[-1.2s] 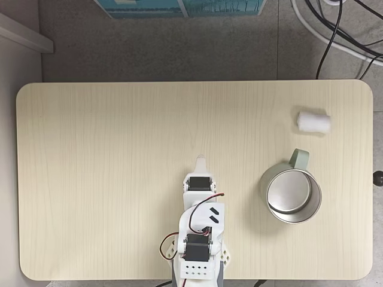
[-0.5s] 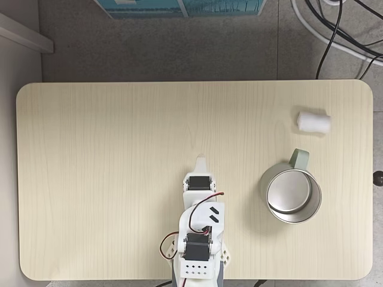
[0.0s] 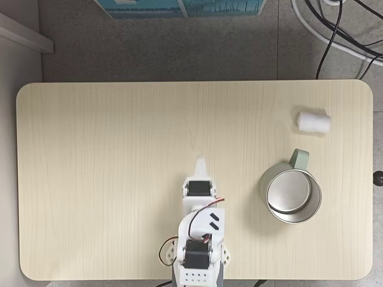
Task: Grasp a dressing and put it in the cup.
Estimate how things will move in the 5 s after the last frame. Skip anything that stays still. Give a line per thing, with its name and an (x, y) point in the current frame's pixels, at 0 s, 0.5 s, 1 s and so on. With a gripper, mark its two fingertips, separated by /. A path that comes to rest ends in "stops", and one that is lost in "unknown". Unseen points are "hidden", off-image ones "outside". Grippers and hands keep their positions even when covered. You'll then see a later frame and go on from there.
white gauze roll: (314, 123) (314, 123) (314, 123) (314, 123) (314, 123) (314, 123) (315, 124) (318, 133) (312, 155) (307, 178) (303, 197)
white robot gripper: (200, 155)/(200, 158) (219, 151)/(218, 154) (300, 128)/(294, 136) (339, 108)/(325, 128) (330, 101)/(314, 131) (323, 103)/(311, 130) (318, 117)/(312, 130) (321, 127)/(315, 140) (316, 149)/(310, 162) (310, 172)/(304, 185) (306, 191)/(300, 203)

